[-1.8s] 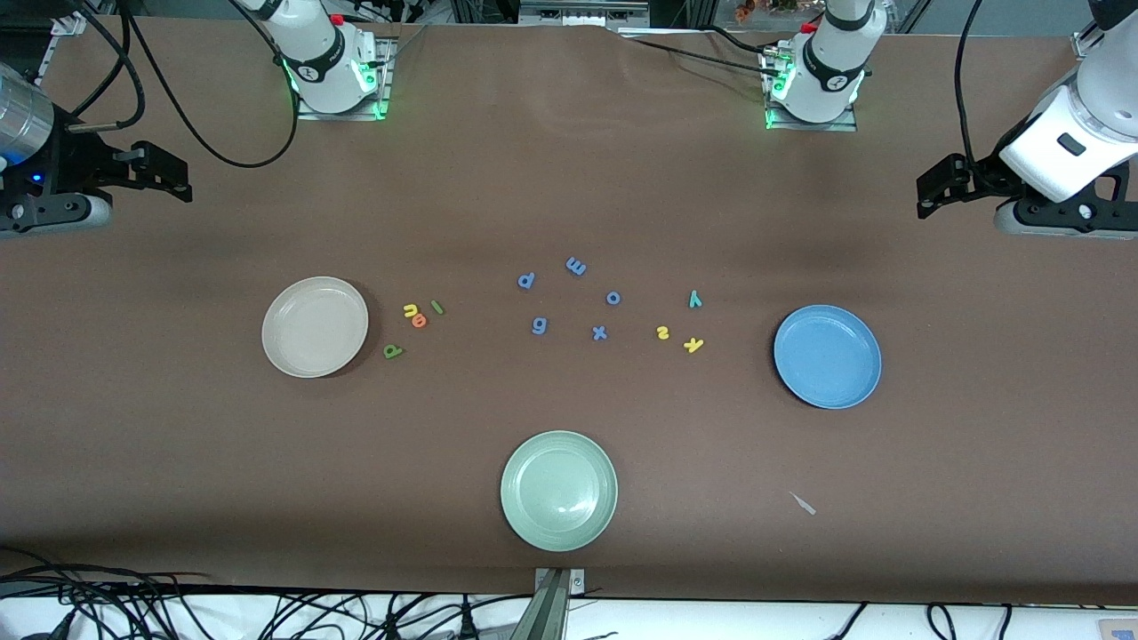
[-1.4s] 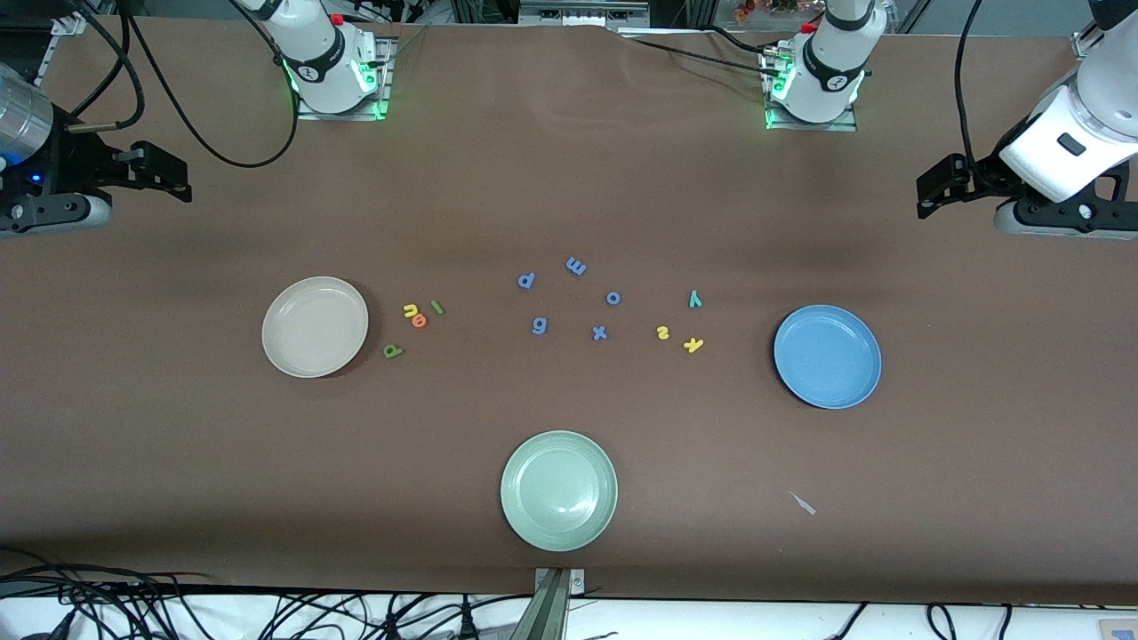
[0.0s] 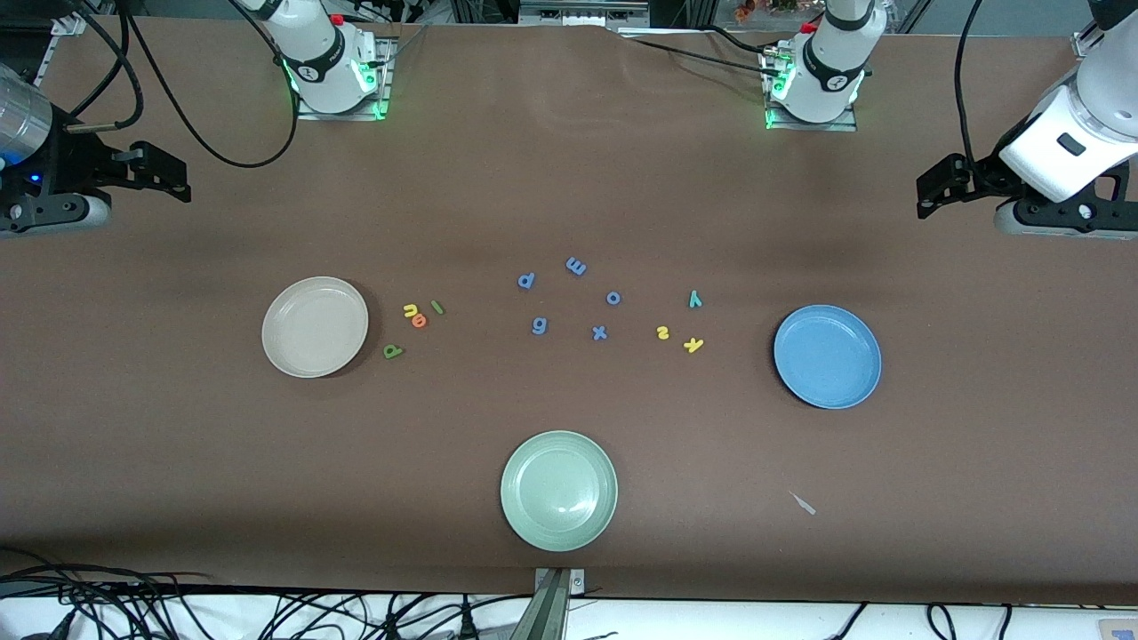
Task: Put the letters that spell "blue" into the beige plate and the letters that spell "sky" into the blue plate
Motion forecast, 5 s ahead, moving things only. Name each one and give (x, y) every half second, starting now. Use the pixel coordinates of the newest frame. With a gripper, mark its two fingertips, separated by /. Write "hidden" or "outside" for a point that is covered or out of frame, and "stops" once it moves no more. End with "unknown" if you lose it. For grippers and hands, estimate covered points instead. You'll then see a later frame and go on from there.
robot's left gripper: (921, 211)/(993, 215) (921, 211)/(993, 215) (918, 211)/(989, 216) (913, 213)/(984, 218) (912, 220)/(984, 229) (875, 241)/(941, 257) (774, 289)/(828, 312) (715, 323)/(756, 351) (688, 329)/(724, 359) (681, 330)/(715, 360) (683, 336)/(706, 357)
robot's right gripper: (114, 204)/(186, 195) (113, 204)/(185, 195) (109, 207)/(181, 199) (108, 209)/(180, 202) (105, 209)/(176, 203) (104, 208)/(175, 202) (137, 219)/(205, 210) (218, 268)/(280, 260) (318, 299)/(369, 296) (349, 341)/(396, 336) (376, 358)/(423, 349)

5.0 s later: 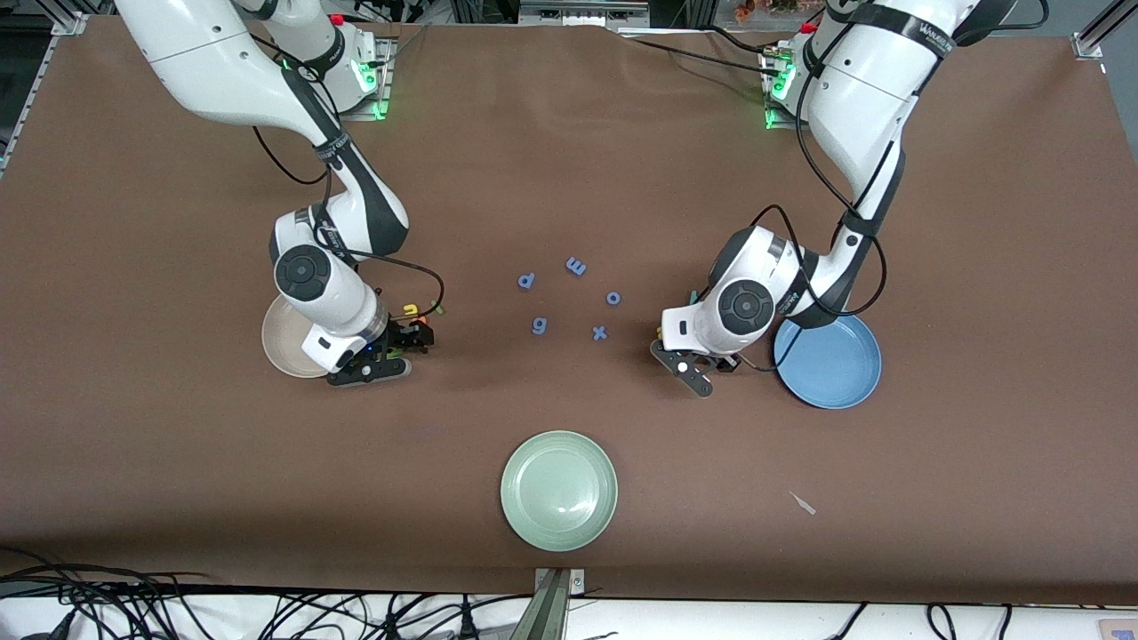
green letter b: (393, 352) (393, 352) (393, 352) (393, 352) (393, 352) (393, 352) (367, 345) hidden hidden (315, 345) (315, 345)
robot's left gripper: (683, 336)/(706, 357) (693, 345)/(702, 353) (757, 347)/(767, 356) (806, 342)/(816, 351) (760, 312)/(796, 337) (681, 292)/(728, 299) (682, 307)/(724, 312) (679, 303)/(713, 306) (682, 303)/(704, 304) (686, 303)/(698, 304) (734, 315)/(747, 317)
robot's right gripper: (376, 358)/(423, 349) (378, 355)/(422, 348) (378, 352)/(417, 346) (381, 347)/(414, 343) (382, 348)/(407, 345) (387, 349)/(399, 347) (372, 342)/(384, 340) (316, 329)/(337, 324) (331, 323)/(369, 317) (379, 303)/(416, 302) (384, 304)/(420, 300)

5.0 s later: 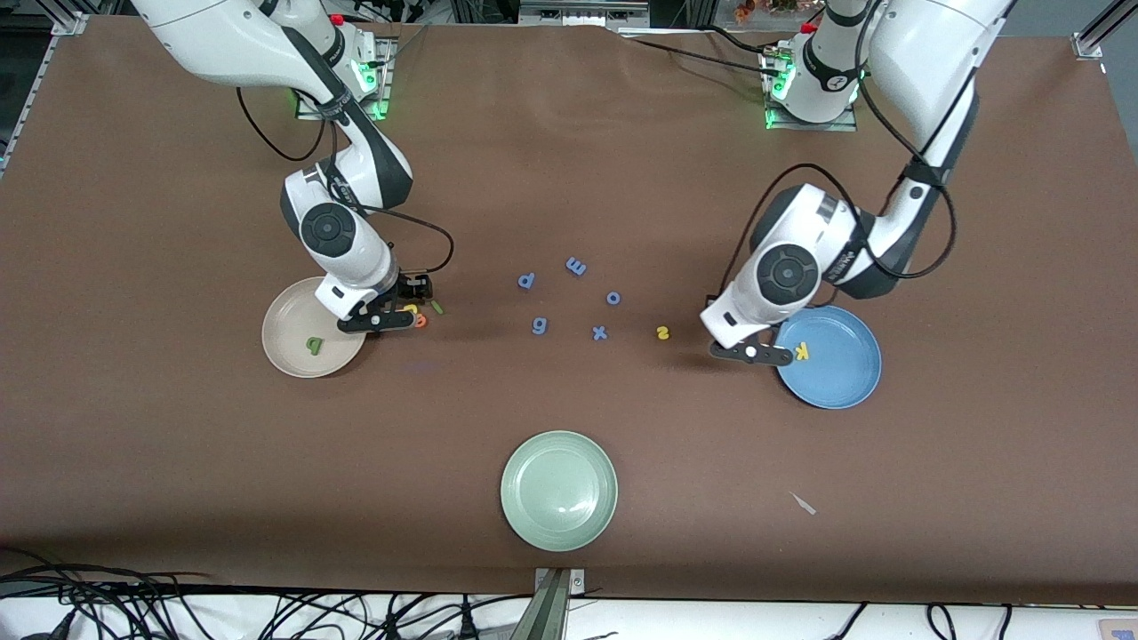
yellow letter u: (411, 309) (411, 309) (411, 309) (411, 309) hidden hidden hidden hidden (347, 325) hidden hidden
robot's left gripper: (734, 315)/(747, 317) (806, 336)/(820, 340) (765, 332)/(810, 345) (693, 326)/(742, 330) (647, 332)/(688, 333) (648, 328)/(672, 329) (655, 329)/(666, 329) (701, 330)/(712, 330) (798, 337)/(809, 338) (813, 340)/(829, 343) (811, 343)/(863, 352)
robot's right gripper: (384, 304)/(420, 300) (390, 310)/(426, 304) (396, 310)/(426, 305) (407, 309)/(419, 307) (371, 315)/(383, 311) (328, 320)/(349, 314) (365, 314)/(401, 308) (392, 321)/(427, 316) (403, 325)/(436, 320) (412, 325)/(427, 322) (346, 332)/(360, 328)

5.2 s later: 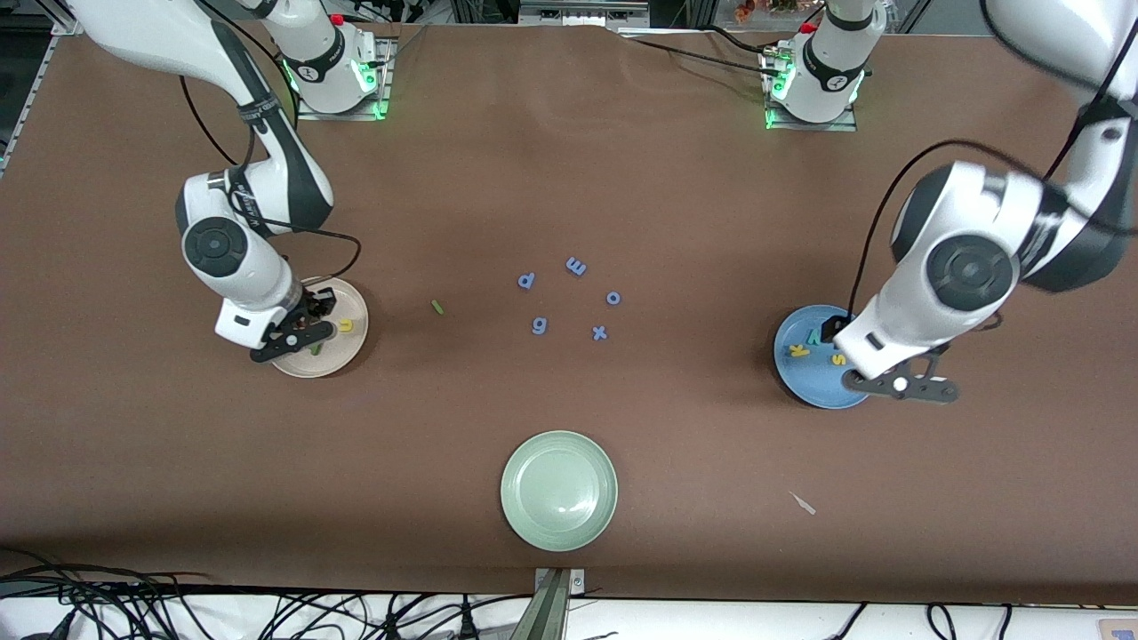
green letter l: (437, 306) (437, 306) (437, 306) hidden hidden hidden hidden hidden (333, 306) stops
robot's left gripper: (840, 339)/(902, 346) (882, 302)/(956, 308) (921, 275)/(993, 279) (921, 261)/(991, 263) (915, 251)/(985, 255) stops
robot's right gripper: (303, 327)/(318, 322) (297, 311)/(332, 301) (377, 304)/(412, 297) (414, 311)/(447, 300) (425, 310)/(452, 299) (430, 306)/(449, 298) (427, 310)/(431, 308) (330, 310)/(335, 308) (300, 297)/(324, 287) (277, 280)/(320, 268) (200, 229)/(264, 215)

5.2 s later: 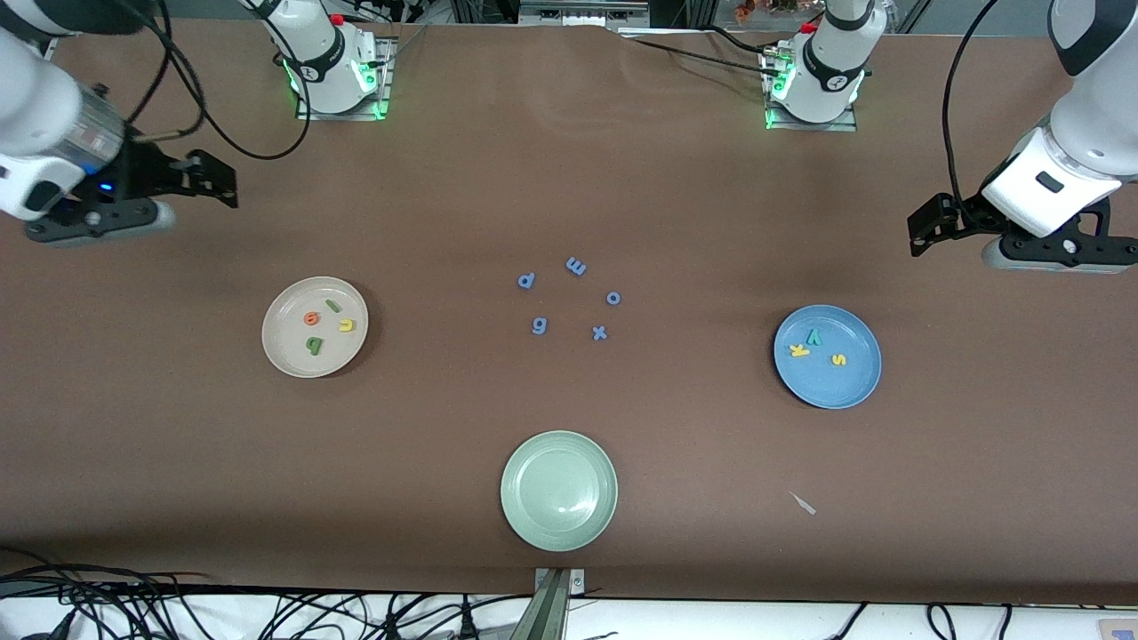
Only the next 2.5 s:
robot's right gripper: (166, 214)/(233, 202) (122, 201)/(192, 193) (122, 197)/(191, 189) (110, 196)/(181, 188) (92, 194)/(165, 188) (72, 193)/(146, 188)

